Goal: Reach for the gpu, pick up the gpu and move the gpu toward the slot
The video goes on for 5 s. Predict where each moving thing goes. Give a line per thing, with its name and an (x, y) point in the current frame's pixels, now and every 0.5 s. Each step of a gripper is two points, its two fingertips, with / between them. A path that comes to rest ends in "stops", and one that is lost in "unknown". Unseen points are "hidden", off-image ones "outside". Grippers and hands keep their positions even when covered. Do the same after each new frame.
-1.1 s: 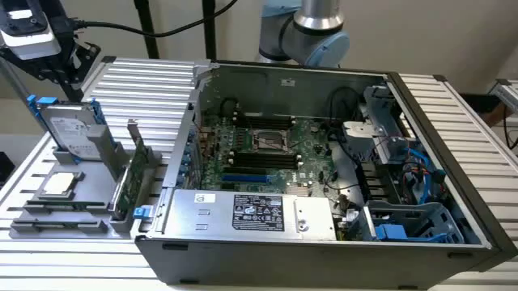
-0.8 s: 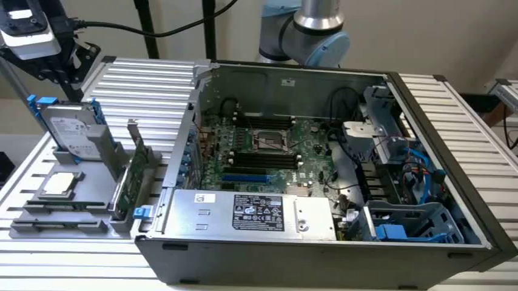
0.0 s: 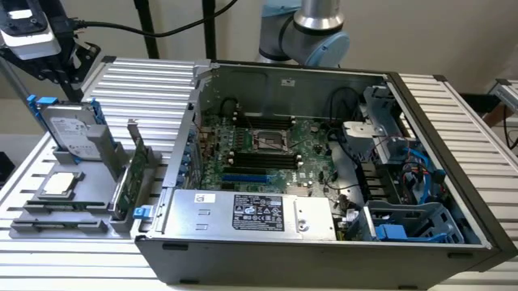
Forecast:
black two-finger gripper: (74, 101)/(80, 100) (80, 106)/(86, 105) (86, 111)/(91, 110) (91, 116)/(97, 116) (96, 122)/(102, 121) (99, 128)/(104, 127) (102, 133)/(107, 133) (104, 138)/(109, 137) stops

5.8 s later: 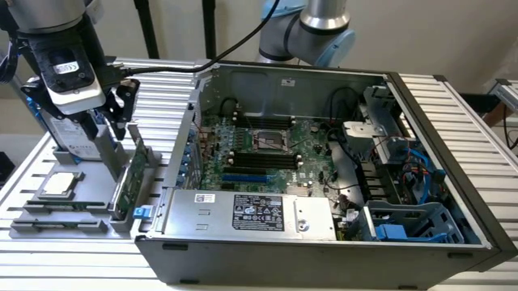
black two-finger gripper: (94, 139)/(120, 138) (93, 143)/(119, 142) (94, 147)/(120, 146) (95, 152)/(121, 151) (97, 156)/(122, 155) (99, 161)/(124, 159) (102, 165)/(127, 164) (105, 170)/(130, 168) (108, 173)/(132, 172) (110, 176)/(134, 175) (111, 178)/(136, 177)

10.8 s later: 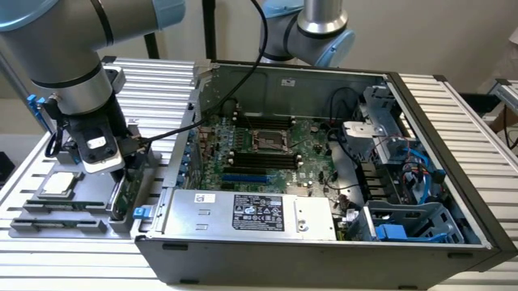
green graphics card: (128, 179) (128, 179) (128, 179) (127, 179) (127, 178) (126, 178) (125, 176) (123, 173) (121, 170) (119, 168) (115, 162)
black two-finger gripper: (119, 180)/(129, 179) (119, 180)/(129, 179) (119, 180)/(129, 179) (119, 180)/(129, 179) (118, 179)/(128, 178) (117, 178)/(128, 177) (116, 175)/(127, 174) (114, 172)/(125, 171) (112, 169)/(123, 168) (110, 166)/(122, 165) (107, 158)/(119, 158)

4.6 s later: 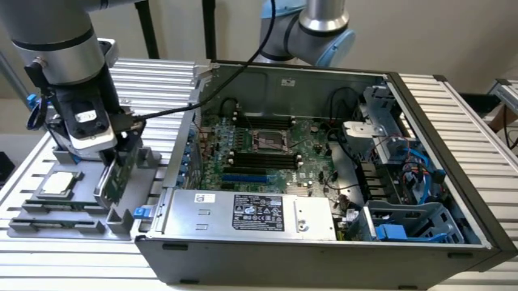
green graphics card: (118, 167) (114, 160) (112, 153) (112, 145) (113, 137) (121, 125) (130, 114) (142, 106) (156, 102) (172, 102) (189, 102)
black two-finger gripper: (110, 165)/(121, 164) (107, 157)/(118, 156) (105, 148)/(116, 147) (104, 138)/(116, 137) (104, 129)/(117, 128) (112, 115)/(126, 115) (121, 102)/(135, 101) (134, 92)/(148, 92) (150, 87)/(164, 87) (168, 86)/(182, 87) (185, 87)/(199, 88)

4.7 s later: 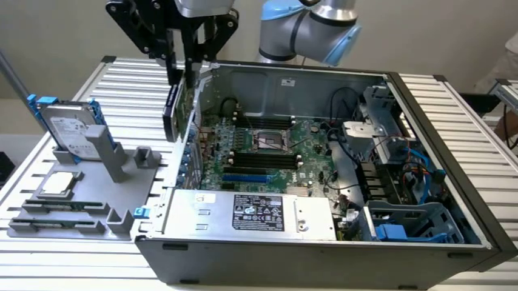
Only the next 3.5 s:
green graphics card: (179, 102) (195, 103) (211, 104) (232, 105) (250, 105) (265, 103) (274, 101) (278, 100)
black two-finger gripper: (175, 86)/(189, 87) (191, 87)/(205, 88) (208, 88)/(221, 89) (229, 89)/(241, 91) (248, 91)/(259, 93) (262, 93)/(274, 95) (270, 91)/(281, 93) (274, 91)/(286, 92)

